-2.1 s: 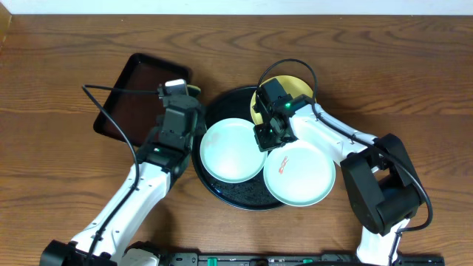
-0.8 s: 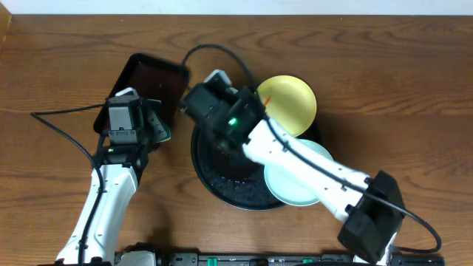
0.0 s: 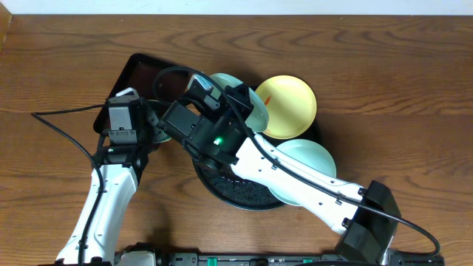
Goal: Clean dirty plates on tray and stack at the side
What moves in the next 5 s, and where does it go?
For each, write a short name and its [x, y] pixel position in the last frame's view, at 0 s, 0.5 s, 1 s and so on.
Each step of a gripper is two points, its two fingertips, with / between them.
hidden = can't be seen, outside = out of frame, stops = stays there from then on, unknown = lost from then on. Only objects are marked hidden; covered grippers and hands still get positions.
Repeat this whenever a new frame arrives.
pale green plate: [235, 104] [233, 106] [236, 105] [279, 78] [341, 67] [356, 79] [355, 90] [356, 98] [356, 103] stops
robot's right gripper: [246, 87]/[246, 87] [243, 88]/[243, 88] [251, 86]/[251, 86] [307, 72]/[307, 72] [383, 76]/[383, 76] [391, 92]/[391, 92] [386, 103]/[386, 103] [387, 107]/[390, 110] [343, 98]/[359, 106] [314, 97]/[332, 101] [306, 108]/[322, 111]

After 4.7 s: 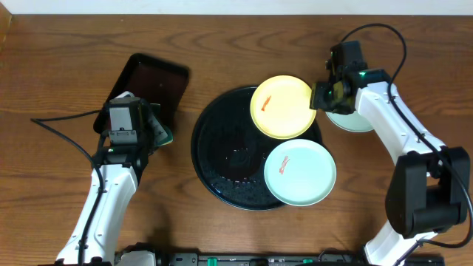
yellow plate: [283, 107] [283, 107] [272, 111] [252, 122] [241, 130] [238, 135] [237, 139] stops
green and yellow sponge: [157, 124] [157, 124] [157, 124] [176, 122] [193, 119] [206, 117] [217, 120] [228, 127] [231, 137] [222, 141] [212, 130]
robot's left gripper: [148, 124]/[151, 123] [148, 124]/[151, 123] [149, 124]/[151, 123] [173, 118]/[175, 117] [187, 118]/[190, 117] [194, 116]/[196, 115] [218, 119]/[220, 118] [225, 126]/[227, 125] [227, 137]/[229, 136] [214, 139]/[216, 138] [195, 129]/[198, 128]
robot's right gripper: [312, 101]/[329, 104] [304, 112]/[318, 114] [306, 115]/[306, 115] [274, 121]/[274, 121] [269, 130]/[269, 130] [269, 130]/[269, 130] [266, 134]/[266, 134] stops

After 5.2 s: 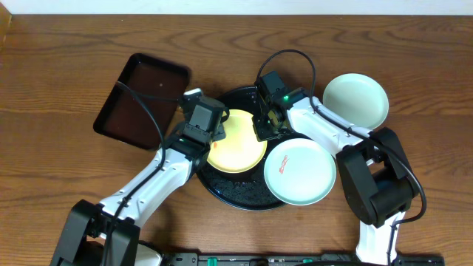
yellow plate: [235, 141] [235, 141] [235, 141] [235, 141] [235, 141] [235, 141] [235, 141] [236, 136] [251, 120] [260, 107] [258, 103]
green and yellow sponge: [211, 124] [234, 126] [231, 136] [231, 128] [231, 120] [224, 121] [213, 127] [209, 115] [183, 117] [166, 122] [165, 122]
robot's left gripper: [203, 121]/[205, 120] [231, 125]/[233, 124] [225, 130]/[227, 130] [199, 124]/[202, 123] [216, 112]/[219, 111] [228, 126]/[231, 126] [201, 125]/[203, 125] [198, 107]/[201, 106] [175, 116]/[177, 115] [154, 120]/[157, 118] [155, 120]/[158, 119]
robot's right gripper: [264, 132]/[264, 132] [264, 132]/[264, 132] [264, 132]/[264, 132] [265, 133]/[265, 133] [265, 133]/[265, 133] [265, 133]/[265, 133] [265, 133]/[265, 133] [266, 130]/[266, 130] [281, 102]/[281, 102] [280, 86]/[280, 86] [262, 82]/[262, 82]

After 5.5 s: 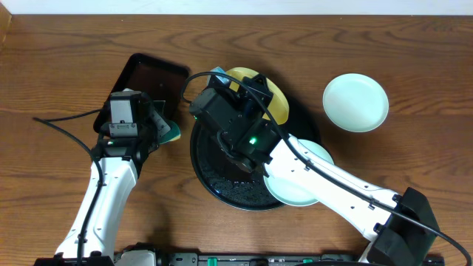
yellow plate: [256, 98] [259, 99] [263, 100] [293, 99] [329, 98] [358, 98] [357, 103] stops
robot's right gripper: [262, 77]/[262, 77] [263, 77]/[263, 77] [284, 80]/[284, 80] [346, 59]/[346, 59] [405, 79]/[405, 79] [384, 99]/[398, 108] [352, 105]/[370, 115] [324, 159]/[342, 166] [321, 180]/[342, 189] [320, 185]/[336, 193] [320, 188]/[320, 188]

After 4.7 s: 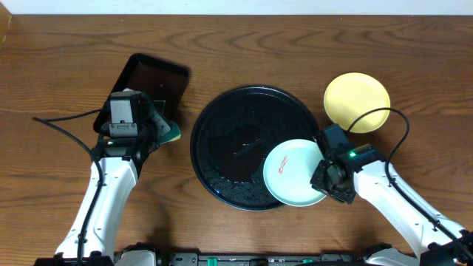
pale green plate: [299, 173] [283, 161] [265, 132] [255, 144] [252, 147] [253, 140] stops
green and yellow sponge: [164, 123] [165, 123] [169, 123] [190, 123] [224, 125] [246, 133] [248, 139] [226, 120] [233, 114] [238, 128] [218, 116]
robot's left gripper: [155, 121]/[158, 120] [155, 122]/[158, 120] [162, 121]/[164, 120] [183, 120]/[186, 119] [222, 124]/[225, 123] [247, 131]/[250, 130] [244, 138]/[246, 137] [213, 119]/[216, 119] [234, 107]/[237, 106] [239, 129]/[241, 128] [201, 113]/[204, 112]
robot's right gripper: [320, 186]/[330, 191] [317, 178]/[317, 178] [298, 137]/[298, 137] [283, 146]/[283, 146] [283, 145]/[283, 145] [286, 141]/[286, 141] stops

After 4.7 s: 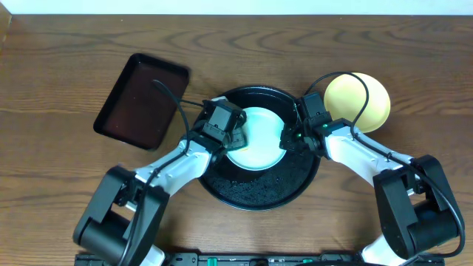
pale green plate: [253, 138] [256, 137] [269, 119] [273, 109] [272, 101] [273, 95] [322, 68] [378, 69] [368, 85] [358, 100] [356, 103]
green and yellow sponge: [234, 134] [207, 104] [202, 110] [178, 117] [169, 121] [169, 122] [169, 123] [169, 123] [169, 122] [169, 121] [156, 93]
robot's left gripper: [226, 130]/[229, 130] [202, 107]/[205, 107] [197, 109]/[200, 108] [161, 118]/[163, 116] [161, 119]/[164, 117] [162, 120]/[164, 118] [162, 121]/[164, 119] [162, 121]/[164, 119] [162, 121]/[164, 120] [162, 120]/[164, 118] [151, 90]/[154, 89]
robot's right gripper: [286, 141]/[286, 141] [288, 134]/[288, 134] [300, 109]/[300, 109] [298, 98]/[298, 98] [286, 90]/[286, 90] [300, 84]/[300, 84] [362, 76]/[362, 76] [405, 90]/[405, 90] [382, 102]/[389, 110] [371, 101]/[378, 107] [345, 85]/[357, 91]

